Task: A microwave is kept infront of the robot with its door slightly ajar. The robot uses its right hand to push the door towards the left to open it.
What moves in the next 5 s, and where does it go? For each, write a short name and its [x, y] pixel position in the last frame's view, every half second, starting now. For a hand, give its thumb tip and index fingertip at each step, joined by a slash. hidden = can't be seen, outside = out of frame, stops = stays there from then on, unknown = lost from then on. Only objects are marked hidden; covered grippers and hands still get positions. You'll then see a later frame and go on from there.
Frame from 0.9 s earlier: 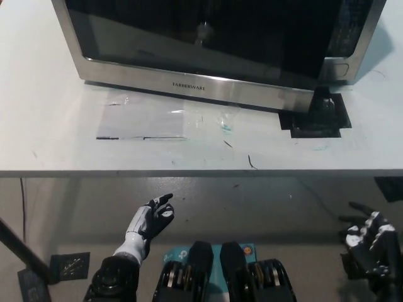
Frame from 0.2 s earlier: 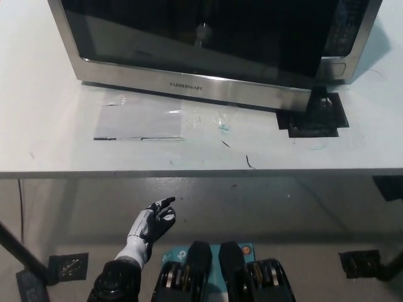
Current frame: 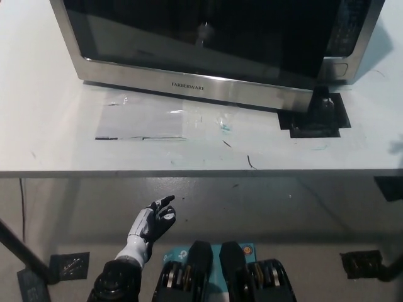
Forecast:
microwave door with steel trim: [200, 45] [202, 45] [202, 45] [192, 53] [176, 72] [122, 109] [33, 137] [30, 112] [39, 145] stops
left robot hand: [171, 209]/[174, 197] [174, 211]/[177, 198] [176, 209]/[179, 196] [176, 209]/[178, 196] [176, 210]/[178, 197] [174, 210]/[177, 198] [177, 208]/[178, 195] [178, 205]/[181, 192] [178, 203]/[180, 189] [180, 200]/[181, 187] [181, 199]/[182, 186]
right robot hand: outside [384, 60]/[383, 32] [342, 62]/[356, 39] [323, 71]/[334, 50] [297, 100]/[298, 74] [271, 154]/[262, 118] [264, 181]/[253, 143] [331, 226]/[324, 195] [336, 250]/[336, 223] [341, 247]/[342, 221] [341, 244]/[343, 217]

